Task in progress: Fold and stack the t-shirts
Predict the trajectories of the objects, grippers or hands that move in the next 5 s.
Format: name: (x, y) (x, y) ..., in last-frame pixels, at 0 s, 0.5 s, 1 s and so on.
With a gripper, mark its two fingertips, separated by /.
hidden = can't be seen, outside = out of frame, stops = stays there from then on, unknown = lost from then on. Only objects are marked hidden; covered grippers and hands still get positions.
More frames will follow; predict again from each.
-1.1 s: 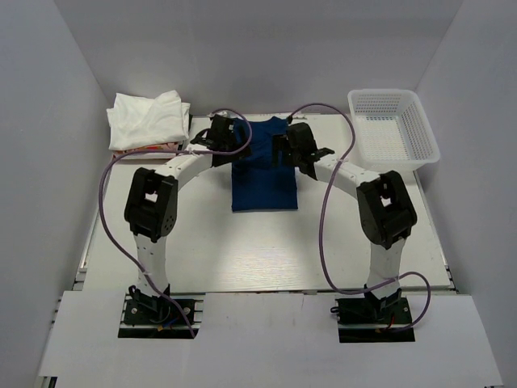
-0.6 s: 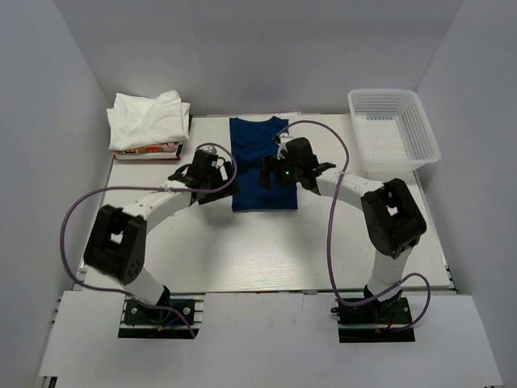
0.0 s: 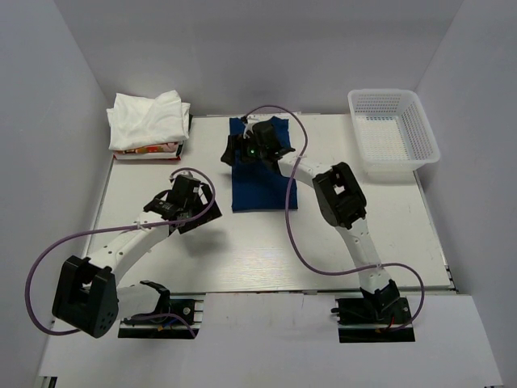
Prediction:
navy blue t-shirt: (263, 165) (263, 165) (263, 165) (263, 165) (262, 181) (259, 179) (258, 169) (254, 166) (254, 166) (255, 167) (259, 193)
robot's left gripper: (196, 225)/(219, 215) (211, 219)/(234, 211) (232, 209)/(239, 207) (237, 208)/(237, 208) (237, 222)/(237, 222) (229, 187)/(229, 187) (223, 149)/(223, 149) (220, 143)/(232, 139) (224, 154)/(245, 148) (231, 177)/(250, 169) (230, 210)/(251, 203)
robot's right gripper: (222, 158)/(239, 154) (259, 172)/(279, 169) (289, 206)/(310, 208) (292, 207)/(293, 207) (295, 218)/(295, 218) (298, 190)/(298, 190) (289, 144)/(289, 144) (278, 139)/(292, 143) (267, 139)/(283, 138) (262, 172)/(273, 178) (268, 208)/(283, 211)

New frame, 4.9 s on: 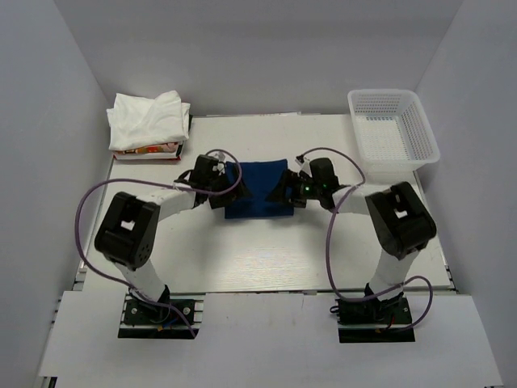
navy blue t-shirt: (258, 190) (263, 201) (261, 199) (256, 191) (231, 163) (201, 127) (180, 112) (164, 118) (156, 122) stops
robot's left gripper: (231, 203)/(250, 195) (223, 201)/(246, 195) (236, 202)/(243, 201) (233, 179)/(233, 179) (212, 142)/(212, 142) (184, 103)/(184, 103) (158, 92)/(159, 92) (134, 104)/(134, 104) (109, 104)/(135, 105) (118, 117)/(144, 111) (181, 192)/(201, 184)
robot's right gripper: (266, 199)/(281, 203) (273, 203)/(290, 202) (277, 206)/(295, 206) (287, 205)/(307, 204) (294, 206)/(315, 205) (294, 208)/(315, 208) (291, 210)/(312, 210) (283, 202)/(304, 202) (278, 201)/(298, 202) (283, 193)/(304, 192) (305, 205)/(328, 206)

